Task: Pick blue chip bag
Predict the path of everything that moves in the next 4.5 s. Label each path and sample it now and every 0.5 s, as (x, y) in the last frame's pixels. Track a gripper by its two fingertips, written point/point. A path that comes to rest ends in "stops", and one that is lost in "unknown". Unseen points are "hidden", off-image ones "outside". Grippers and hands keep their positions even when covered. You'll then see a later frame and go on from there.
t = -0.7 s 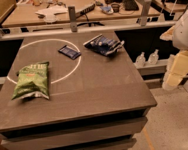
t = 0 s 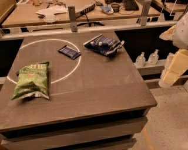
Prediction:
blue chip bag: (104, 45) (104, 45) (104, 45) (104, 45) (104, 45) (104, 45) (103, 45) (101, 45) (98, 44) (95, 44)
robot gripper: (163, 86)/(162, 78) (146, 76)/(147, 69) (130, 67)/(133, 61) (126, 64)/(129, 59) (121, 62)/(125, 56) (112, 57)/(116, 52) (105, 53)/(109, 48) (99, 49)/(103, 44) (97, 44)/(99, 40) (97, 40)/(98, 37)

